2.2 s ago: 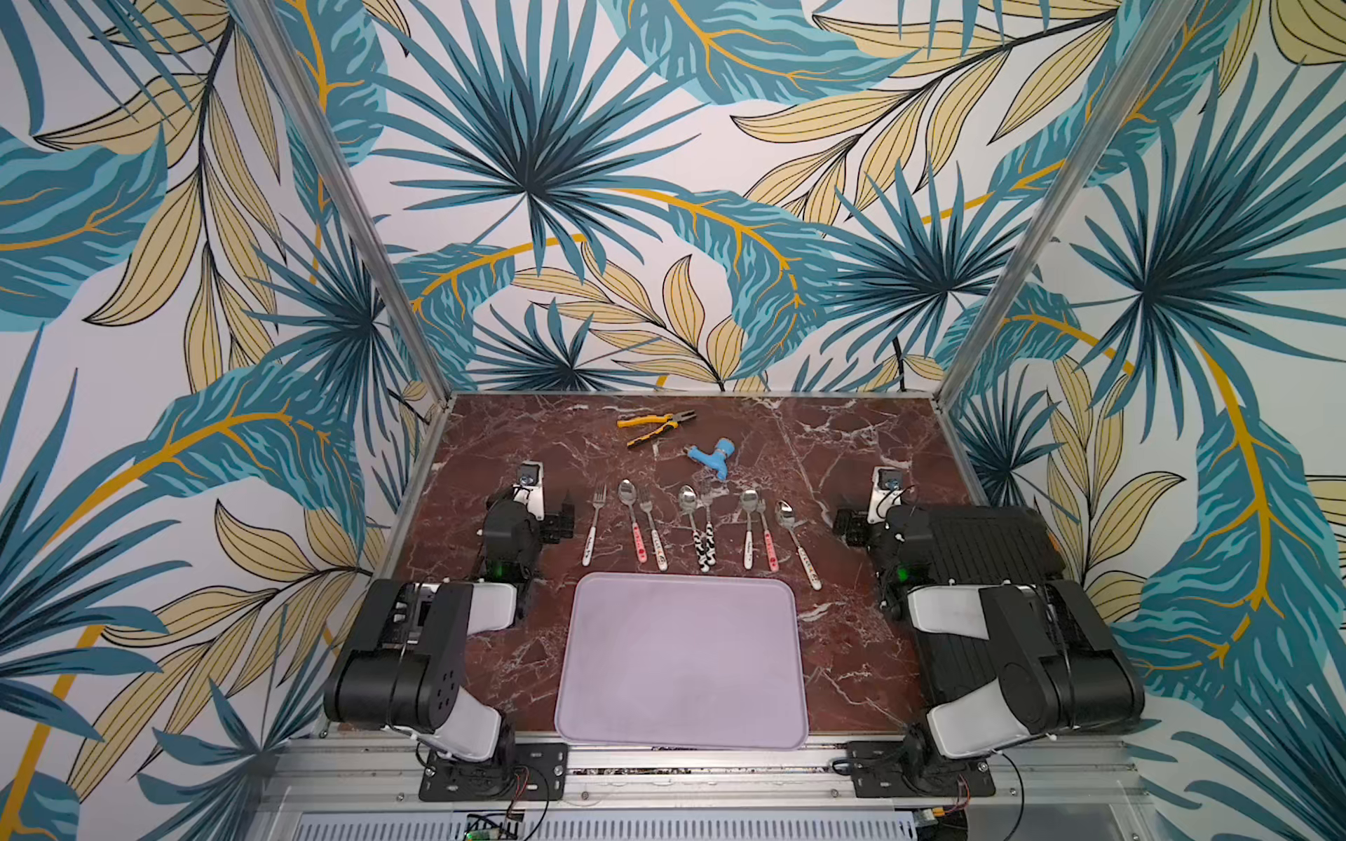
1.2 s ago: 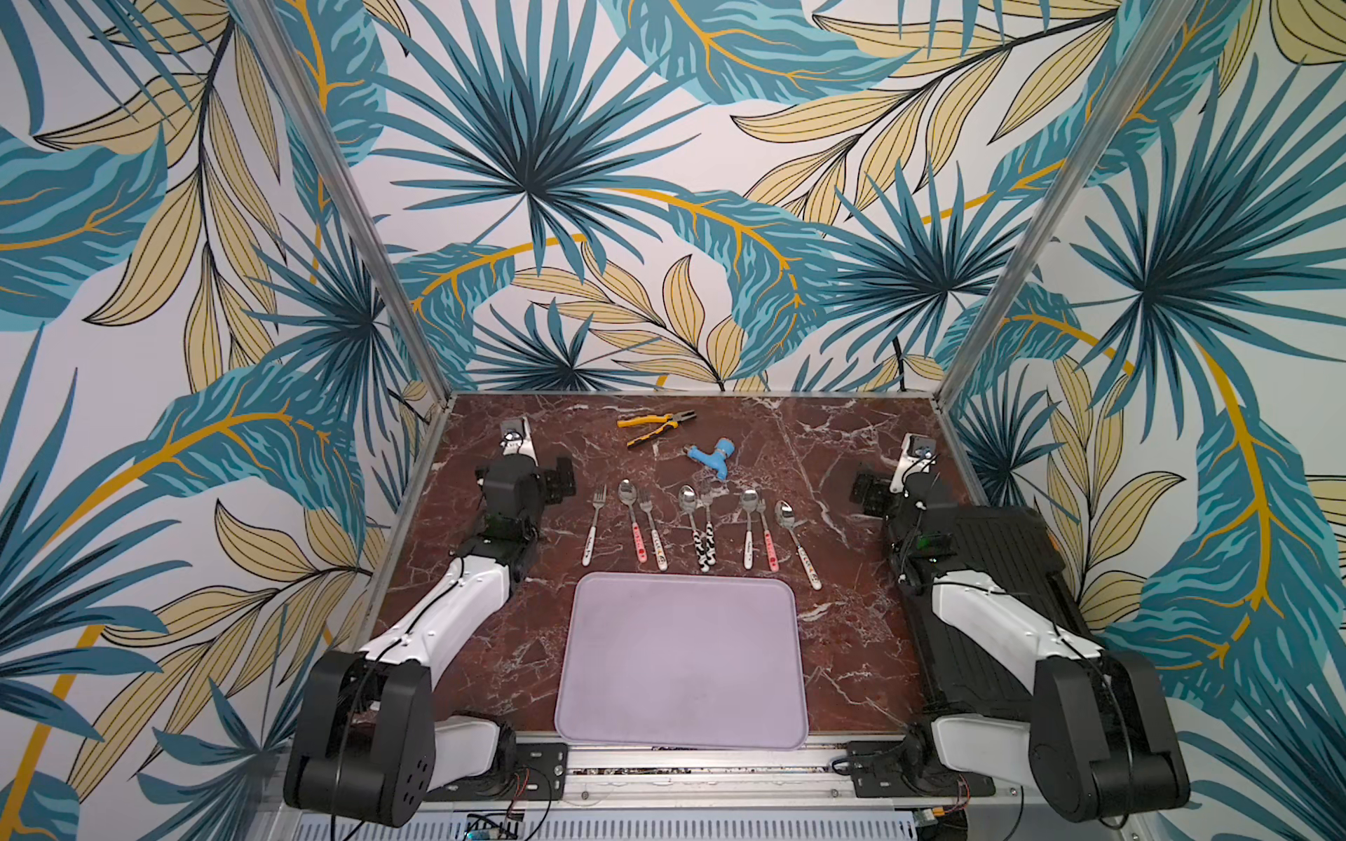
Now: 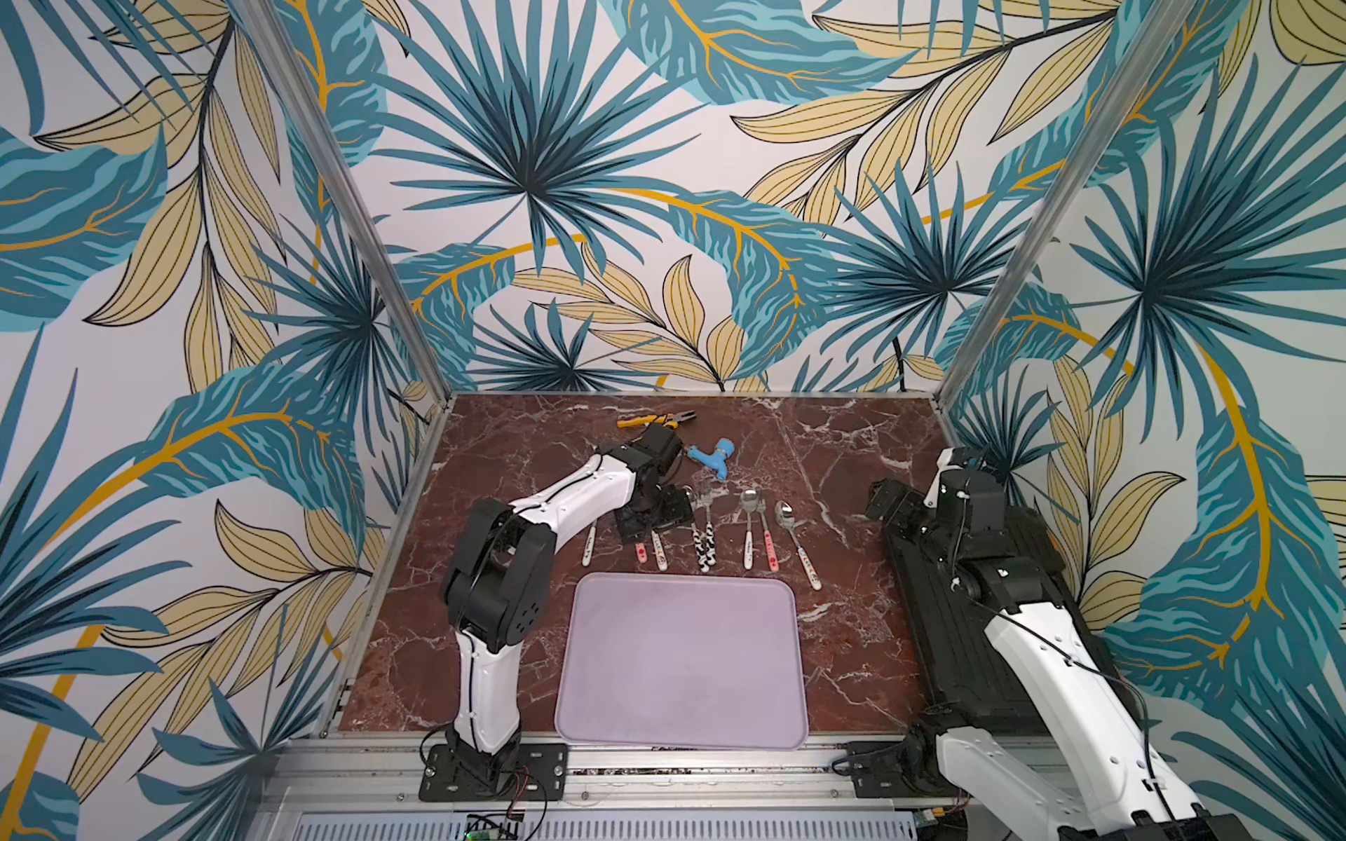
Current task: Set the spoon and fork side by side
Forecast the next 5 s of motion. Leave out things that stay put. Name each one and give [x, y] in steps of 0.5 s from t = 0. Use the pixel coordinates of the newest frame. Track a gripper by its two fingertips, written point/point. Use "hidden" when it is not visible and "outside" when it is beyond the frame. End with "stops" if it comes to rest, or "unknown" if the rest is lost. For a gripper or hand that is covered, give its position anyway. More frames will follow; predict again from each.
fork with cream patterned handle: [652, 534] [652, 534] [655, 534] [659, 532] [657, 537] [641, 561] [625, 585] [606, 620] [598, 635] [592, 642] [587, 645]
left gripper: [658, 519]/[683, 517] [653, 529]/[676, 527] [651, 534]/[668, 532] [654, 534]/[665, 532] [653, 539]/[661, 539] [636, 564]/[645, 564] [619, 589]/[629, 589] [599, 624]/[610, 626] [592, 639]/[602, 641] [586, 646]/[598, 648] [581, 645]/[598, 648]

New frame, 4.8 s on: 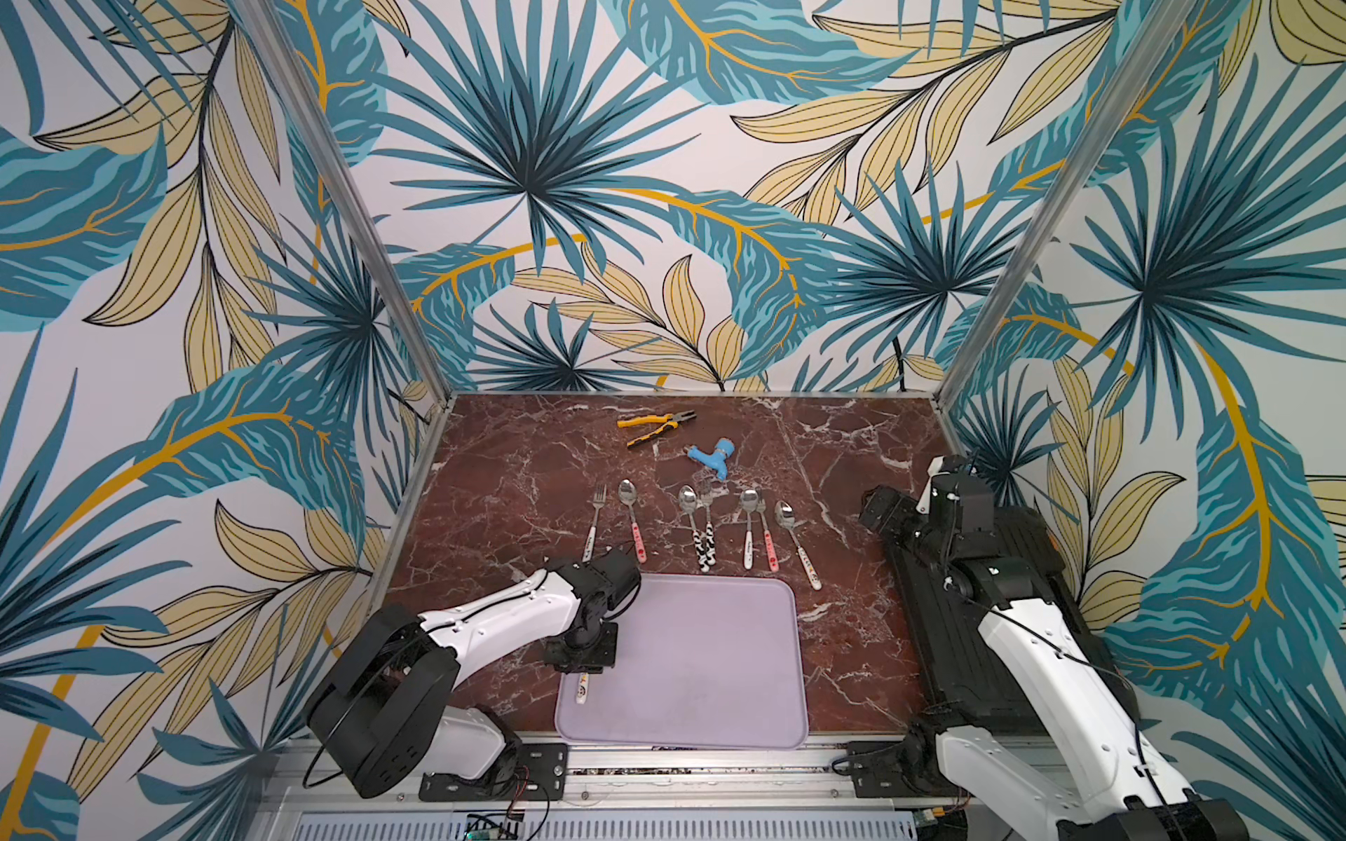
left gripper: [581, 650]/[595, 652] [581, 639]/[602, 641] [660, 587]/[680, 589] [736, 545]/[755, 546] [786, 545]/[805, 545] [791, 546]/[809, 545] [791, 546]/[805, 545] [791, 545]/[800, 545] [789, 544]/[797, 544] [790, 543]/[799, 543] [796, 530]/[804, 530]
right gripper: [871, 496]/[864, 517] [867, 498]/[860, 519] [863, 502]/[857, 523] [865, 508]/[859, 529] [882, 521]/[876, 542] [870, 526]/[864, 547] stops

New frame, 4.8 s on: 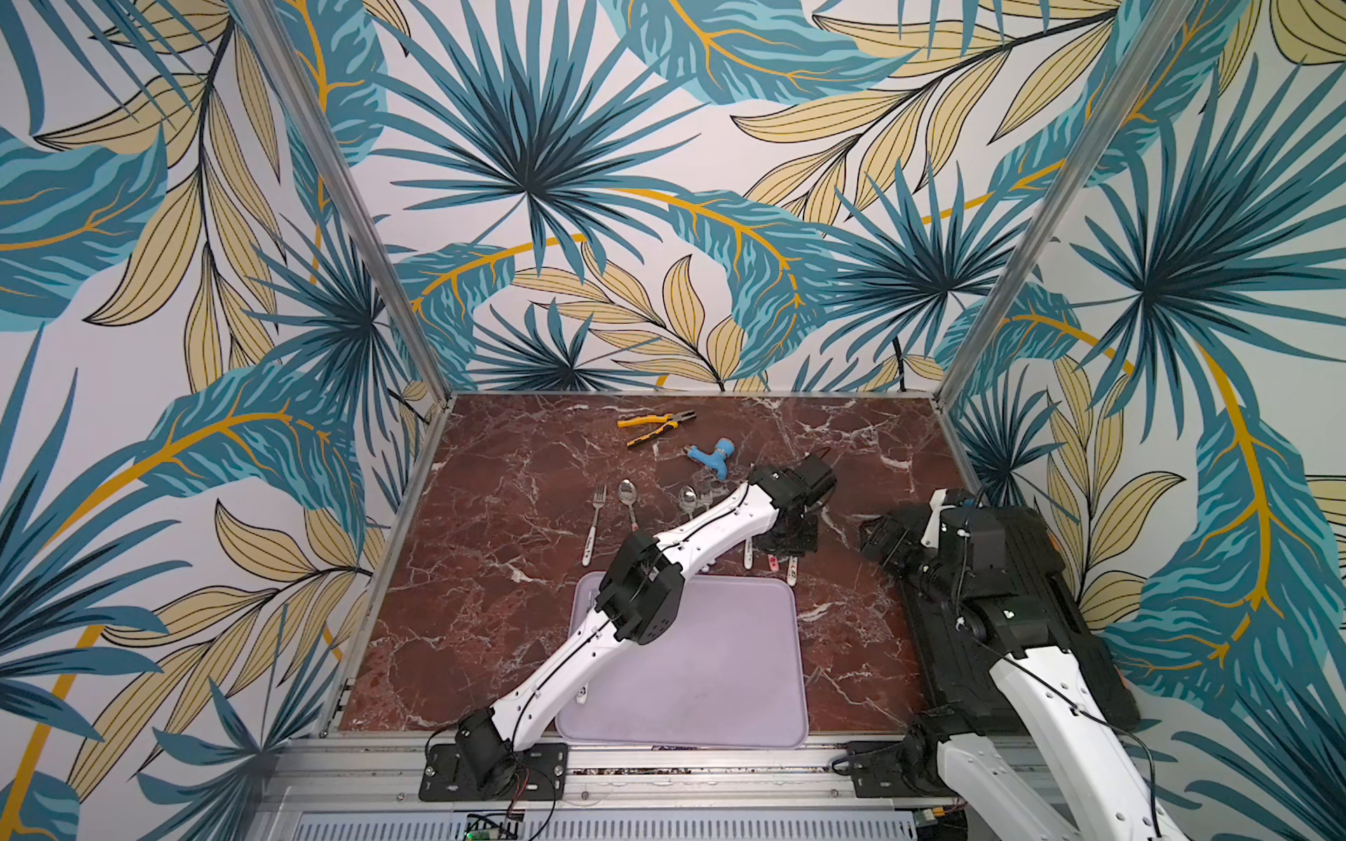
spoon with cream patterned handle: [795, 540] [808, 515] [768, 555] [716, 587] [665, 618] [614, 650] stops
left gripper: [791, 540]/[799, 540] [803, 515]/[812, 515] [763, 555]/[772, 557] [712, 587]/[721, 589] [661, 618]/[671, 620] [610, 650]/[620, 652] [604, 649]/[615, 651] [600, 648]/[612, 651] [604, 640]/[619, 642] [620, 616]/[638, 618] [636, 592]/[657, 594]

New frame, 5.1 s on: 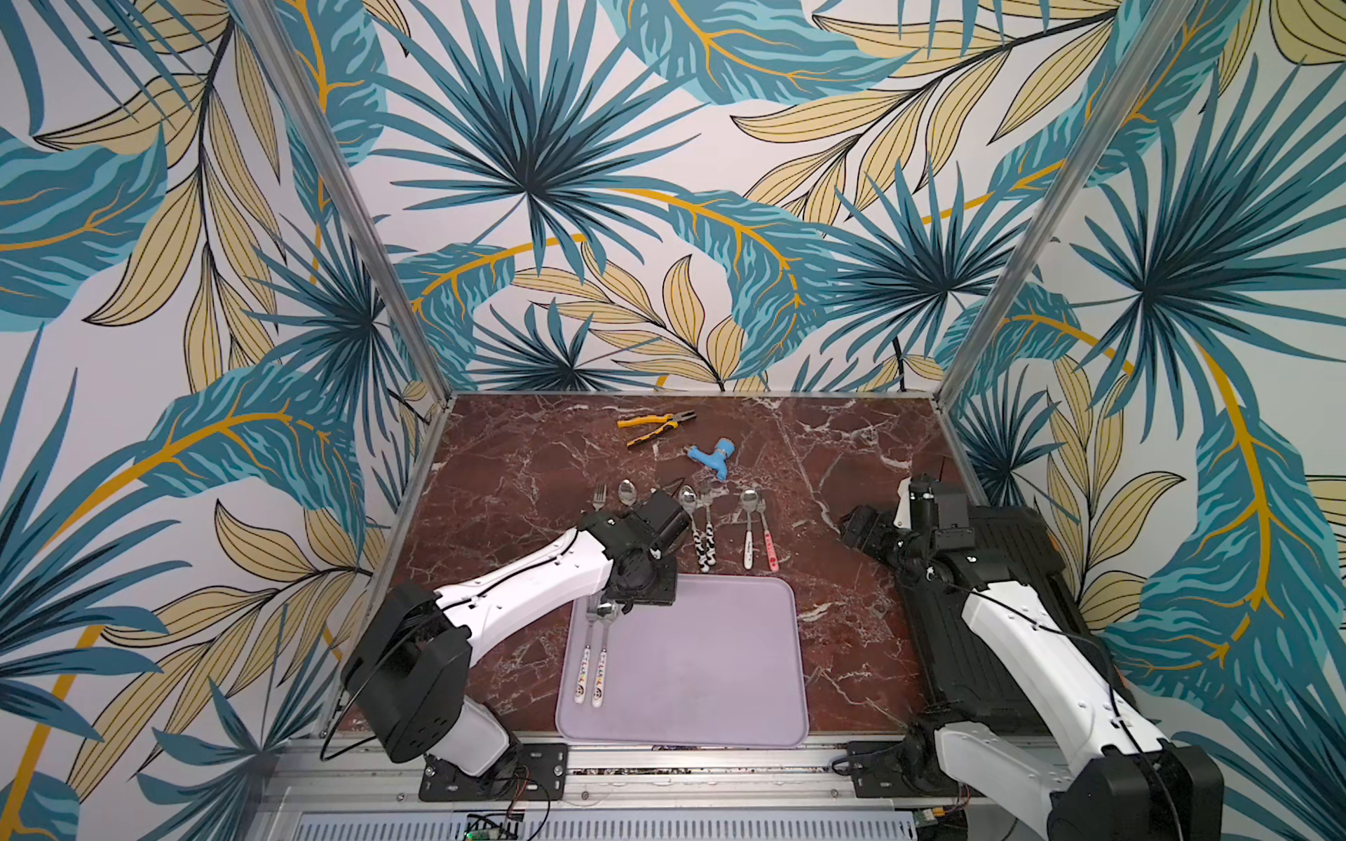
fork with white handle: [593, 526] [593, 526] [593, 526] [593, 526] [593, 526] [592, 522] [605, 524] [630, 578] [637, 623] [636, 639] [635, 644]
left gripper: [639, 587]/[660, 589] [660, 547]/[681, 549] [606, 528]/[627, 530] [589, 531]/[609, 533] [586, 533]/[599, 534] [588, 530]/[596, 530] [599, 534]/[609, 534] [622, 592]/[633, 593] [628, 637]/[639, 640] [627, 654]/[638, 656] [628, 659]/[638, 661]

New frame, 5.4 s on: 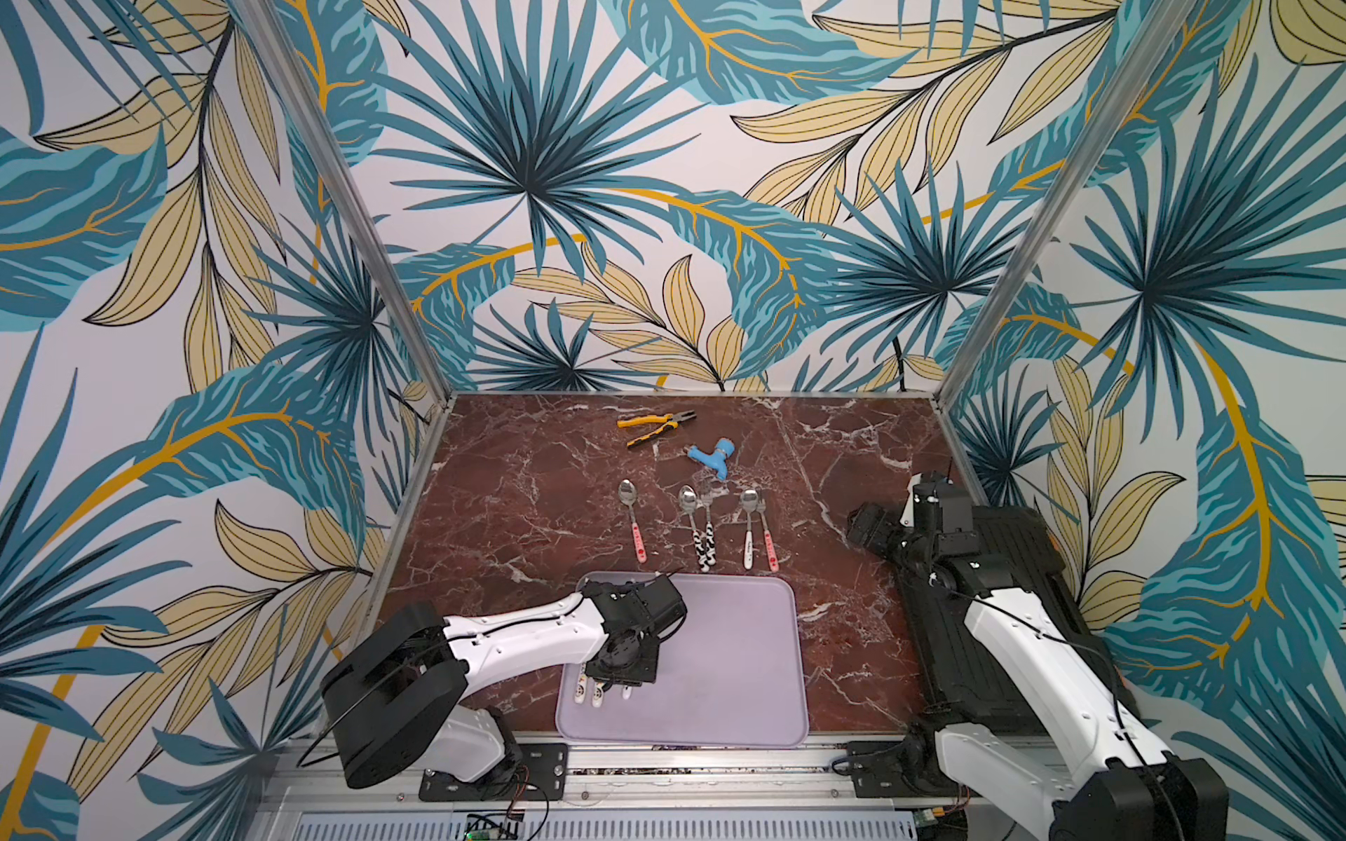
spoon with white handle: [749, 528] [749, 528] [749, 528] [749, 528] [749, 528] [749, 528] [749, 528] [748, 528] [747, 525] [742, 522] [718, 552]
left gripper: [629, 660]/[639, 662] [631, 662]/[642, 664] [626, 665]/[642, 667] [625, 662]/[645, 664] [649, 633]/[670, 636] [705, 584]/[725, 587] [739, 545]/[757, 547] [740, 540]/[754, 542] [740, 536]/[749, 538] [734, 534]/[744, 536] [709, 566]/[719, 568]

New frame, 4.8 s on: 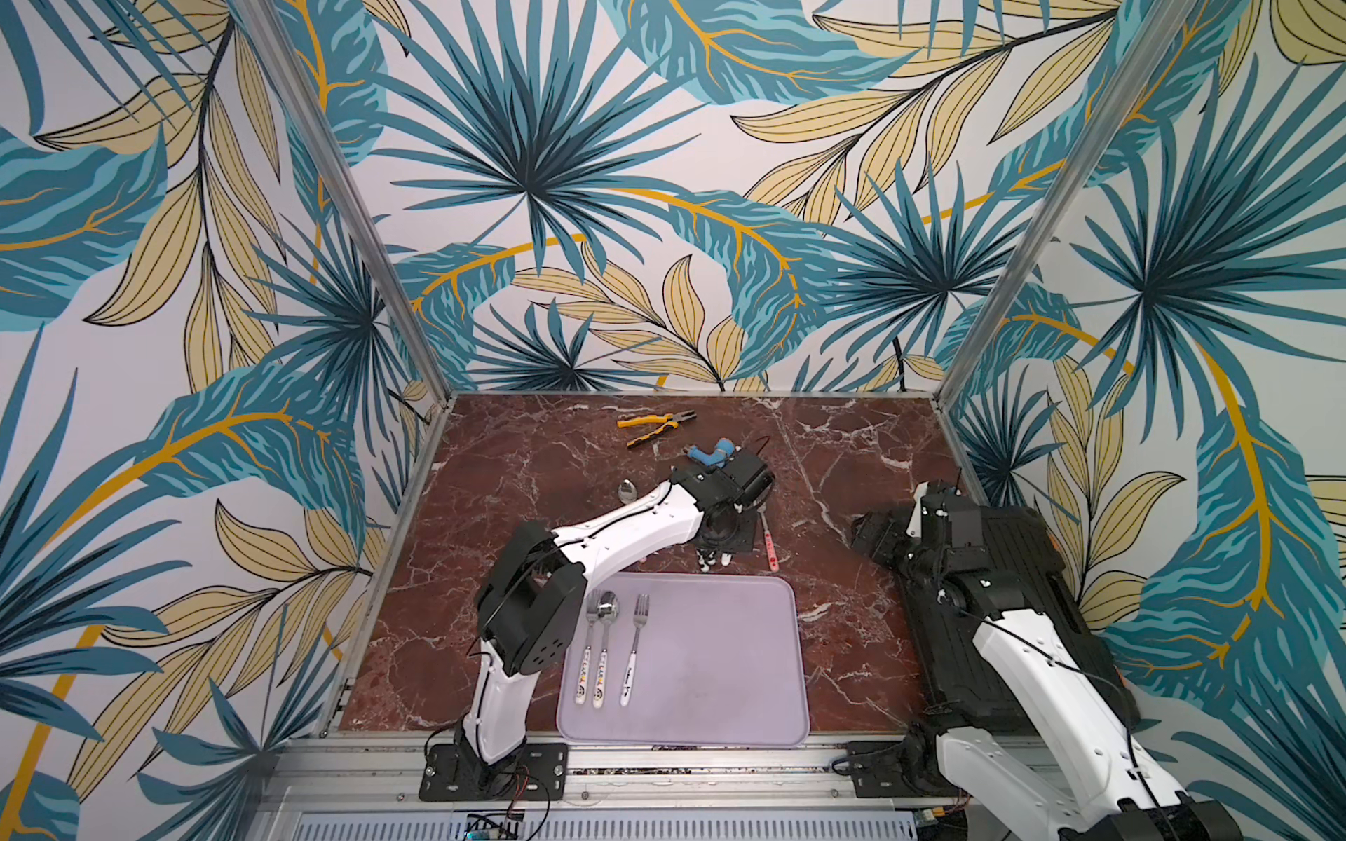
spoon with white handle: [734, 524] [694, 594] [664, 635] [654, 648] stops
left gripper: [726, 536]/[736, 538] [684, 610]/[694, 612] [655, 654]/[666, 656] [646, 666]/[656, 669] [642, 668]/[653, 670] [639, 670]/[652, 672] [640, 666]/[658, 669] [647, 642]/[668, 646] [654, 623]/[675, 627] [651, 619]/[672, 621] [639, 620]/[660, 622]

